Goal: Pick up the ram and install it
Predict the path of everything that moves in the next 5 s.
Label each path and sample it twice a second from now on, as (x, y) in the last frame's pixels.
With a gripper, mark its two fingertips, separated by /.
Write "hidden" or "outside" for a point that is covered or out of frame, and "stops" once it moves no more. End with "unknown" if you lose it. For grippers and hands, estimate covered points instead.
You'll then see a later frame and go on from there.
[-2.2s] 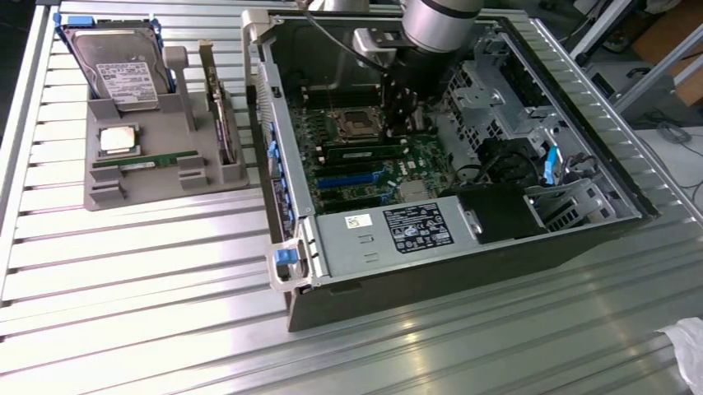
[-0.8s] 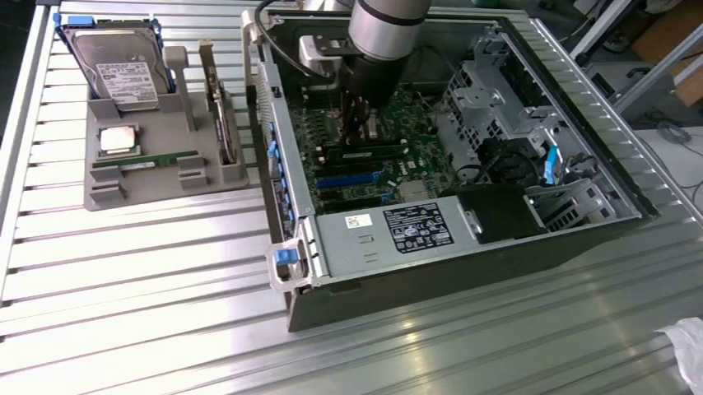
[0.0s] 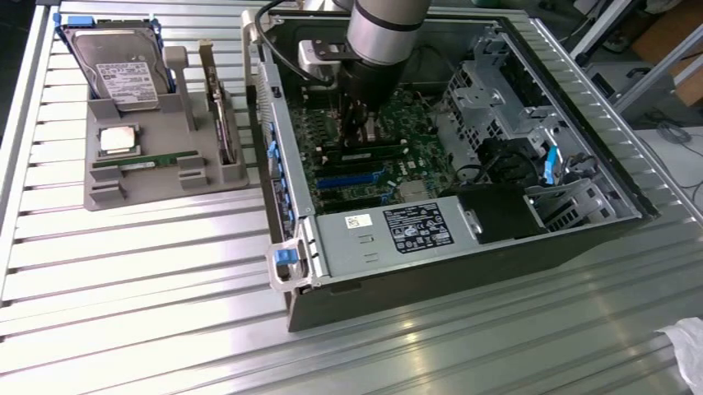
gripper: (336, 220)/(336, 221) (338, 213)/(338, 213) (359, 213)/(359, 214) (378, 214)/(378, 214) (400, 212)/(400, 213) (422, 212)/(422, 212) (434, 209)/(434, 210) (446, 203)/(446, 204) (451, 191)/(451, 191) stops

